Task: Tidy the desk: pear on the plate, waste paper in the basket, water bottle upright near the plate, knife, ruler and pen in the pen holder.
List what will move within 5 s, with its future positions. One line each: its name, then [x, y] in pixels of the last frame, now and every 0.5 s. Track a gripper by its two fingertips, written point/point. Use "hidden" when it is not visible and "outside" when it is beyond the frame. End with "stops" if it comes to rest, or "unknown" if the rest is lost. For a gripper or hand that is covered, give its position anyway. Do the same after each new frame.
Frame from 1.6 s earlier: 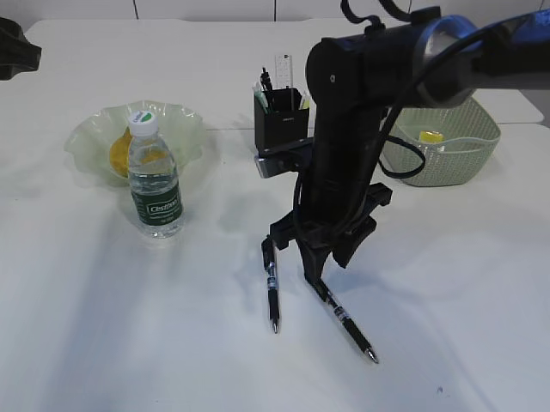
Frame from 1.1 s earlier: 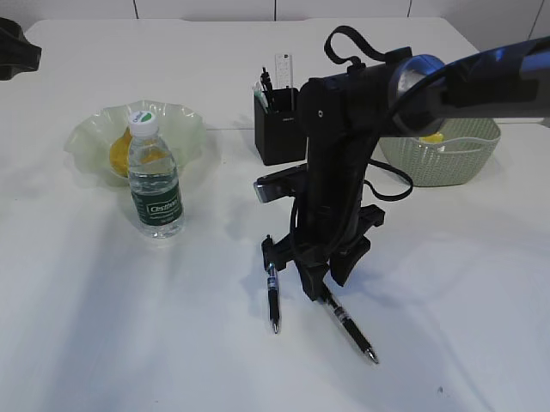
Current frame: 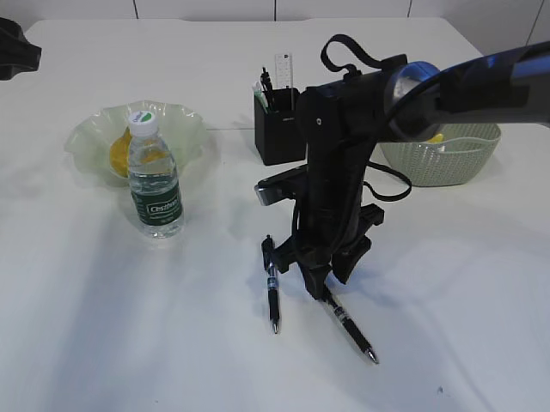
black pen: [343, 319] [345, 321] [346, 322] [337, 296] [329, 263] [324, 219] [320, 168] [315, 118] [306, 77] [294, 52] [289, 37]
robot's right gripper: [314, 294]/[336, 281] [317, 303]/[339, 289] [322, 299]/[334, 292] [323, 294]/[330, 289] [299, 236]/[305, 233] [302, 202]/[309, 199] [295, 132]/[302, 128] [295, 88]/[302, 85] [300, 56]/[307, 53] [279, 35]/[286, 33] [281, 13]/[288, 11]

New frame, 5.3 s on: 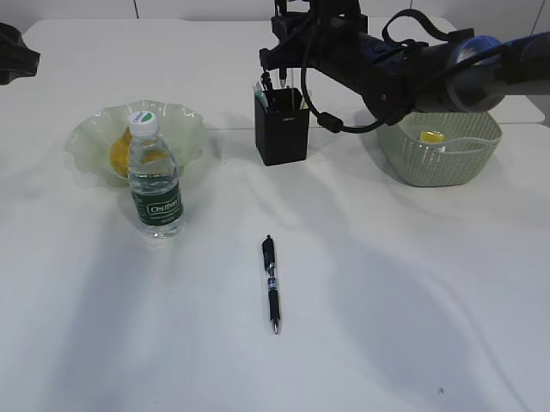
black pen: [282, 39] [284, 43] [286, 70] [286, 78] [285, 87] [284, 101] [283, 110] stops
robot's left gripper: outside/[30, 64] outside/[30, 64] outside/[30, 64] outside/[30, 64] outside/[30, 64] outside/[30, 63] outside/[30, 63] outside/[30, 63] outside/[30, 63] outside/[30, 63] outside/[28, 74]
robot's right gripper: [281, 24]/[287, 22] [281, 23]/[288, 21] [286, 56]/[292, 54] [286, 57]/[292, 55] [285, 61]/[292, 59] [283, 58]/[295, 54] [288, 46]/[302, 42] [305, 36]/[321, 33] [296, 48]/[313, 46] [296, 116]/[313, 114] [279, 148]/[297, 146]

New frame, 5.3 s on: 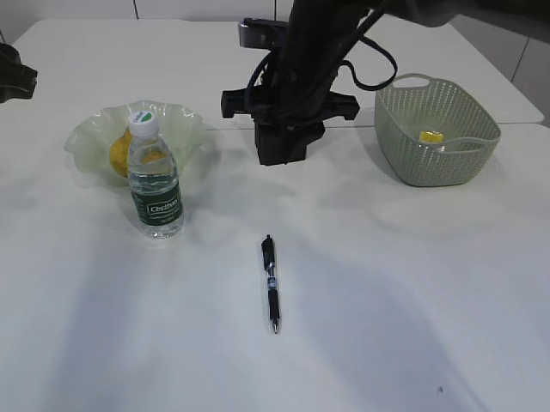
robot's left gripper: outside/[26, 86] outside/[21, 104] stops
robot's right gripper: [263, 157]/[282, 156] [246, 185]/[265, 187] [245, 200]/[266, 201] [242, 220]/[269, 221] [249, 234]/[275, 234] [250, 247]/[276, 248] [252, 252]/[277, 252] [255, 252]/[281, 251] [261, 250]/[287, 248] stops

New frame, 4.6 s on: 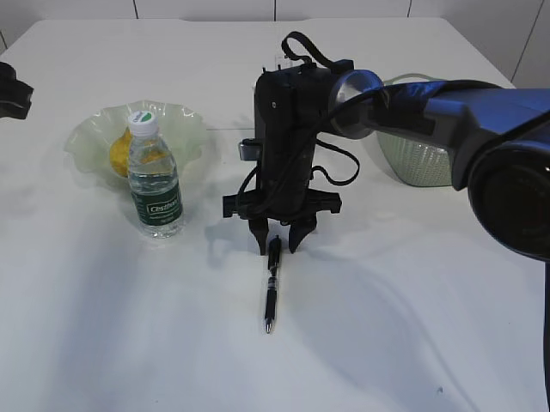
black pen: [272, 284] [272, 284] [272, 284] [272, 283] [278, 281] [283, 279] [287, 269] [288, 256] [290, 242] [286, 178] [294, 138]
robot's right gripper: [264, 249]/[289, 247] [262, 250]/[287, 248] [260, 250]/[285, 249] [255, 261]/[280, 260] [263, 260]/[282, 259] [278, 256]/[286, 255] [274, 257]/[282, 256] [274, 252]/[282, 252] [275, 225]/[283, 224] [268, 148]/[276, 147] [280, 106]/[289, 104]

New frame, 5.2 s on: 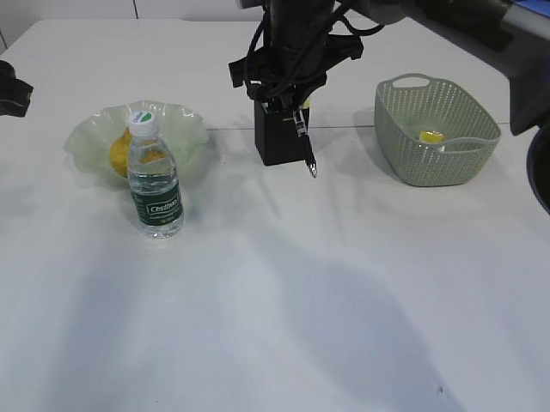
black pen: [302, 131] [295, 119] [307, 108] [317, 88] [332, 61] [315, 56] [302, 37] [291, 35] [289, 41] [287, 38] [285, 44]
robot's left gripper: outside/[20, 106] outside/[20, 106] outside/[20, 106] outside/[21, 102] outside/[21, 100] outside/[21, 100] outside/[22, 97] stops
robot's right gripper: [288, 102]/[296, 99] [283, 90]/[291, 88] [293, 78]/[301, 76] [301, 54]/[309, 53] [328, 22]/[336, 21] [309, 22]/[316, 22] outside [287, 0]/outside [285, 8]/[292, 7] [287, 2]/[294, 1] [280, 6]/[287, 5]

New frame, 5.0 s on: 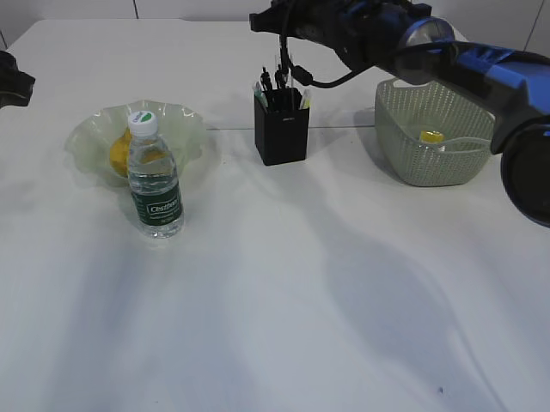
black pen: [284, 46] [283, 54] [281, 65] [280, 78] [279, 83] [278, 84] [279, 106] [279, 111] stops
robot's left gripper: outside/[22, 95] outside/[23, 93] outside/[23, 91] outside/[24, 91] outside/[24, 90] outside/[24, 90] outside/[24, 90] outside/[24, 90] outside/[24, 87] outside/[28, 70] [2, 44]/[32, 51]
robot's right gripper: [280, 8]/[287, 7] [279, 30]/[286, 29] [280, 42]/[286, 41] [278, 62]/[284, 60] [277, 62]/[283, 61] [277, 62]/[283, 60] [275, 62]/[284, 60] [275, 59]/[289, 56] [282, 29]/[297, 26] outside outside

